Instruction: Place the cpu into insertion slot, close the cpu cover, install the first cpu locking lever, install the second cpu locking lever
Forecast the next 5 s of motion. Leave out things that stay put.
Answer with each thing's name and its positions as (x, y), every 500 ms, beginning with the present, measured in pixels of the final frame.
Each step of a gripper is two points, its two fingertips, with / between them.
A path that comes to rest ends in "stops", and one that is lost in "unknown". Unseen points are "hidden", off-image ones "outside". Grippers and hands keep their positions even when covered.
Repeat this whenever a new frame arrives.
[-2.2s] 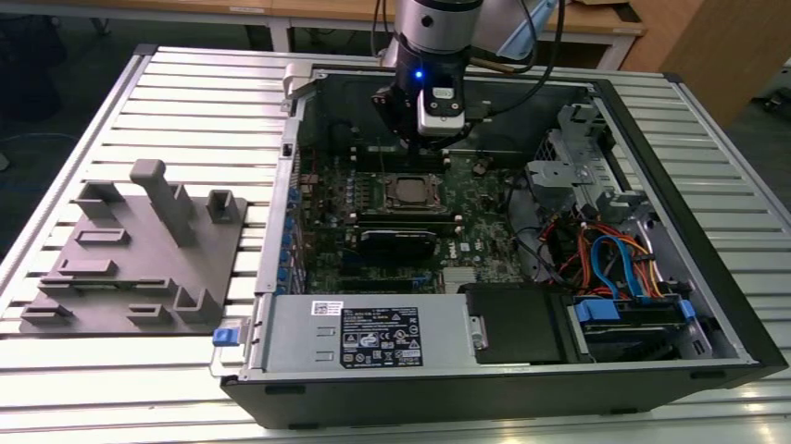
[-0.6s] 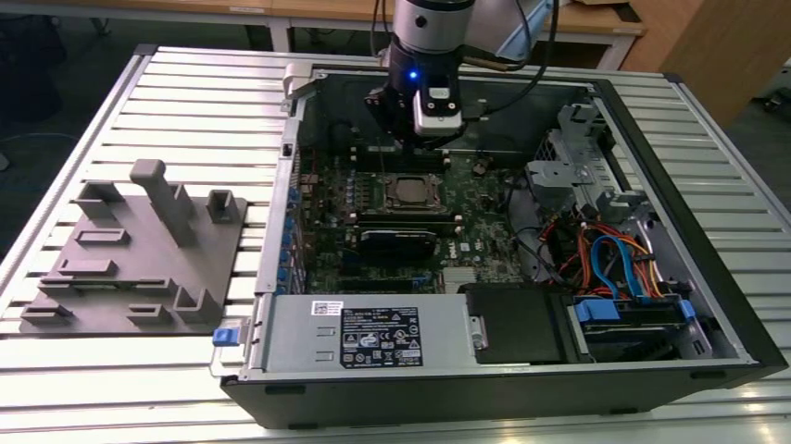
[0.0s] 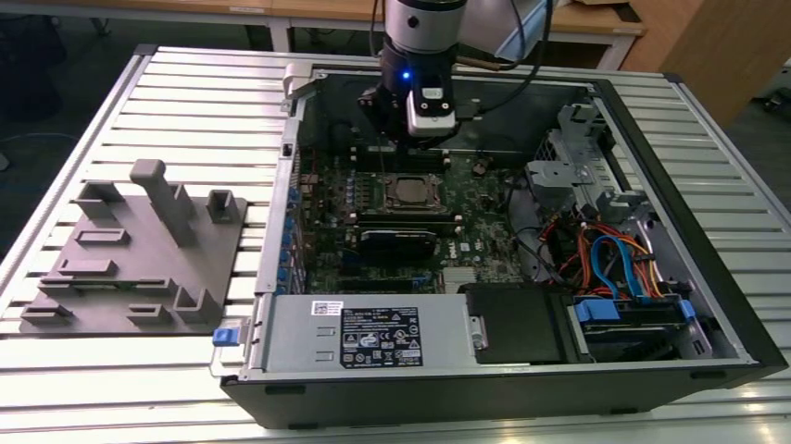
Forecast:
gripper: (402, 171)/(402, 171) (401, 171)/(401, 171) (401, 171)/(401, 171) (401, 171)/(401, 171) (401, 171)/(401, 171) (401, 171)/(401, 171) (401, 171)/(401, 171) (399, 172)/(399, 172) (391, 172)/(390, 172) stops

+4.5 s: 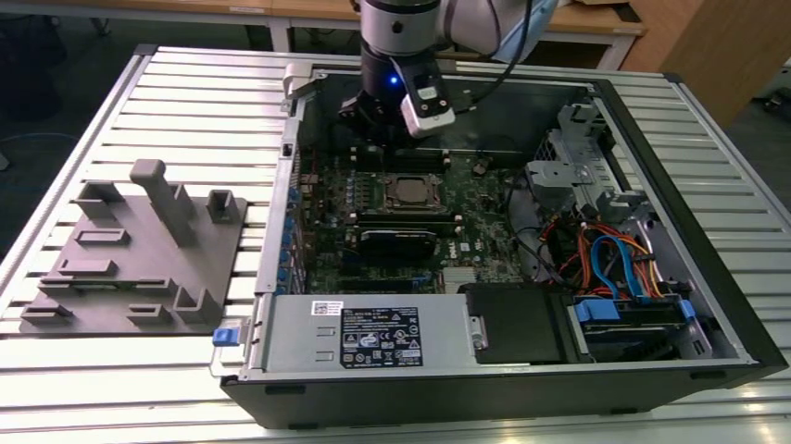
gripper: (389, 173)/(389, 173) (385, 172)/(385, 172) (383, 172)/(382, 172) (382, 173)/(381, 173) (382, 173)/(381, 173) (381, 173)/(381, 173) (377, 172)/(377, 172) (376, 170)/(376, 170) (375, 166)/(375, 166) stops

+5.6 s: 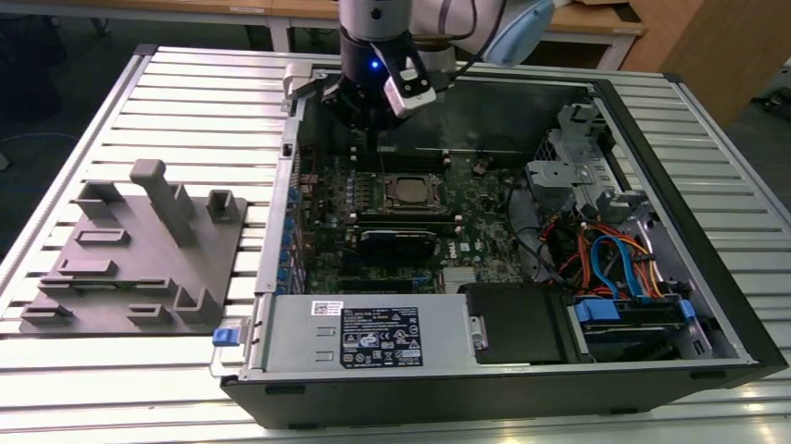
metal cpu locking lever: (382, 162) (383, 161) (385, 160) (395, 162) (405, 164) stops
gripper: (372, 156)/(372, 156) (374, 155)/(374, 155) (379, 155)/(378, 155) (385, 155)/(385, 155) (392, 155)/(392, 155) (397, 155)/(397, 155) (399, 155)/(399, 155) (400, 156)/(400, 156) stops

